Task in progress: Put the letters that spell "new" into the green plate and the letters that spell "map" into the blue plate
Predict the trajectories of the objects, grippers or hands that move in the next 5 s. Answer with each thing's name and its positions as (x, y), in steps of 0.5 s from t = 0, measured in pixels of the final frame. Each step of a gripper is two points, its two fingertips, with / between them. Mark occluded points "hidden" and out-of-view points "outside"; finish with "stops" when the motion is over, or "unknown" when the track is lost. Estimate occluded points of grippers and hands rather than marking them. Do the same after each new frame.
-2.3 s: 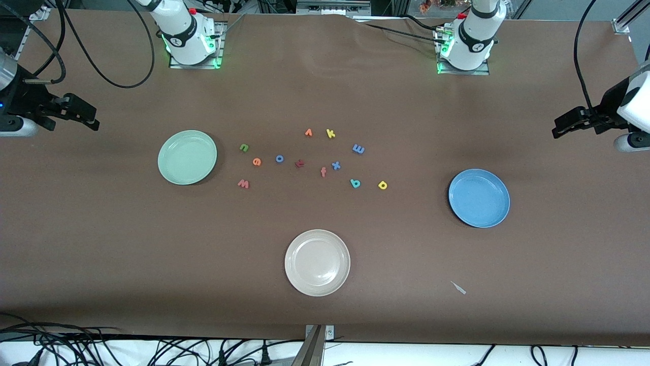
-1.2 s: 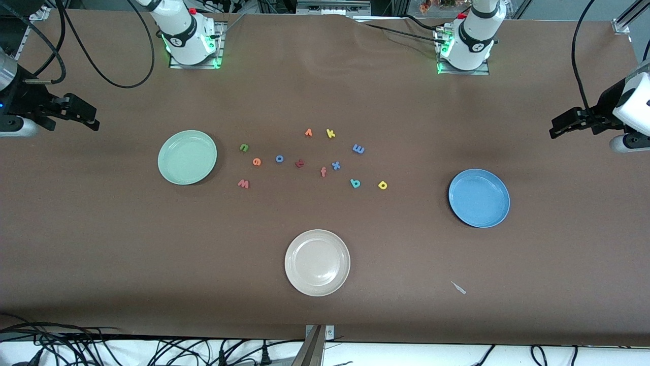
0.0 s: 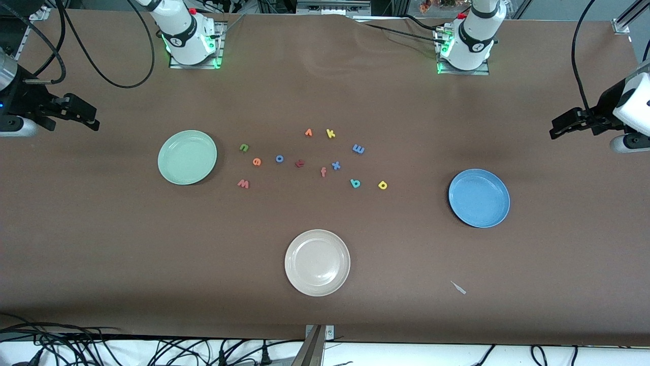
robot's left gripper: (552, 135)/(591, 132) (544, 142)/(582, 141) (516, 159)/(552, 160) (451, 164)/(485, 165) (400, 186)/(429, 190) (385, 189)/(411, 197) (374, 185)/(398, 195) (373, 184)/(394, 194) (372, 181)/(392, 188) stops
robot's right gripper: (56, 127)/(96, 127) (56, 127)/(96, 127) (56, 127)/(96, 127) (91, 140)/(126, 144) (160, 173)/(191, 177) (213, 183)/(239, 190) (224, 179)/(245, 185) (233, 183)/(251, 188) (236, 186)/(246, 188) (215, 183)/(226, 185) (189, 161)/(200, 162)

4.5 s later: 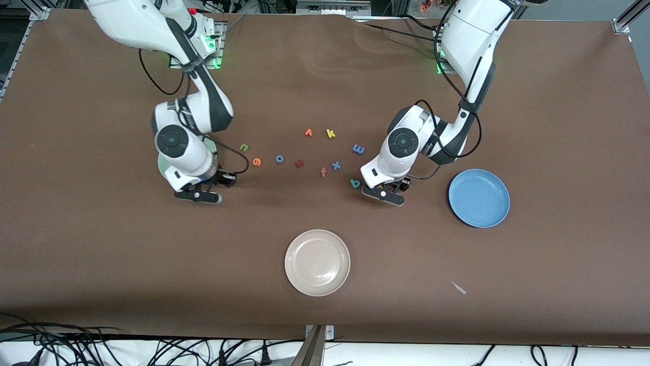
robot's left gripper: (374, 182)/(393, 188) (376, 183)/(391, 188) (378, 184)/(387, 187) (397, 187)/(405, 189) (447, 188)/(456, 193) (472, 189)/(487, 198) (424, 188)/(451, 193) (373, 187)/(400, 183) (347, 186)/(370, 176) (345, 189)/(366, 179) (349, 188)/(363, 181)
robot's right gripper: (216, 183)/(227, 185) (189, 161)/(200, 162) (181, 156)/(201, 158) (204, 152)/(230, 159) (234, 152)/(256, 164) (246, 157)/(263, 169) (254, 157)/(266, 166) (253, 159)/(263, 167) (250, 163)/(256, 167) (204, 154)/(212, 157) (195, 149)/(203, 151)

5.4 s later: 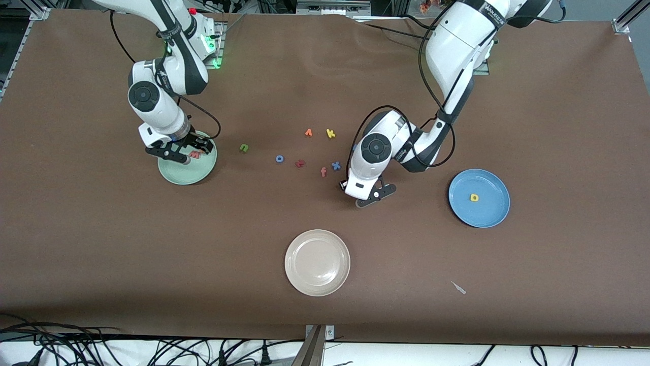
green letter n: (244, 147) (244, 147) (244, 147) hidden hidden hidden hidden hidden (182, 165) stops
robot's left gripper: (351, 186)/(360, 182) (358, 188)/(365, 185) (413, 191)/(421, 191) (463, 194)/(471, 197) (469, 189)/(487, 198) (424, 184)/(452, 183) (380, 169)/(404, 157) (358, 155)/(376, 138) (353, 155)/(367, 137) (348, 156)/(361, 140) (353, 155)/(358, 148)
robot's right gripper: (187, 147)/(206, 152) (216, 138)/(239, 147) (219, 140)/(241, 148) (233, 145)/(247, 150) (242, 149)/(249, 152) (219, 150)/(226, 151) (175, 160)/(183, 160) (164, 164)/(188, 165) (133, 170)/(166, 171) (63, 132)/(102, 133) (51, 118)/(91, 119)

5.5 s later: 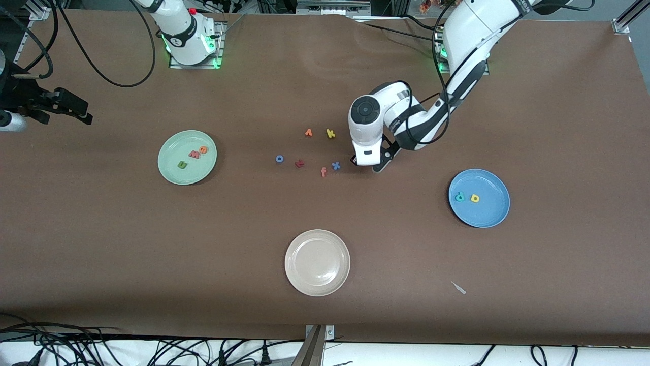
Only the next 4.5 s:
robot's left gripper: (364, 158)/(369, 153) (398, 165)/(405, 162) (461, 181)/(469, 182) (472, 190)/(487, 194) (493, 186)/(524, 193) (514, 188)/(548, 190) (552, 170)/(588, 166) (542, 146)/(580, 143) (545, 146)/(582, 143) unknown

